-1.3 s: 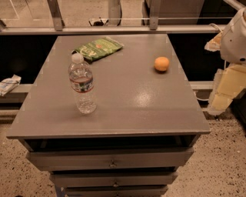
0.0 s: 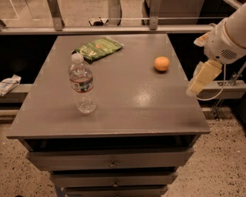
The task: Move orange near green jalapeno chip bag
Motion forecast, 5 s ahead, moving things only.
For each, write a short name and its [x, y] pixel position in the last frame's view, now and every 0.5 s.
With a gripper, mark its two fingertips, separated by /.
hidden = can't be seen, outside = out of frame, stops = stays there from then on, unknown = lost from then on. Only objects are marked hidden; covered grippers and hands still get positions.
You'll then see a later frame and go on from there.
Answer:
orange: [162, 64] [162, 64] [162, 64] [162, 64] [162, 64] [161, 65] [160, 56] [160, 46] [150, 43] [133, 42] [121, 46]
robot gripper: [190, 93]/[195, 42] [176, 80]/[188, 36] [162, 75]/[177, 37] [151, 74]/[168, 43] [148, 72]/[161, 52] [150, 68]/[158, 56] [151, 58]/[157, 48] [151, 47]/[156, 37] [141, 44]/[146, 34] [124, 42]/[130, 33] [112, 46]/[118, 37]

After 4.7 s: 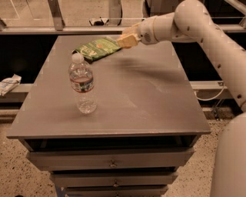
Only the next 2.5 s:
orange: [126, 42] [118, 48] [114, 50] [112, 50] [113, 50] [114, 49]
robot gripper: [118, 42]/[123, 32] [109, 48]/[115, 39] [105, 50]/[111, 41] [104, 50]/[110, 41] [103, 52]/[115, 38] [104, 56]/[123, 35]

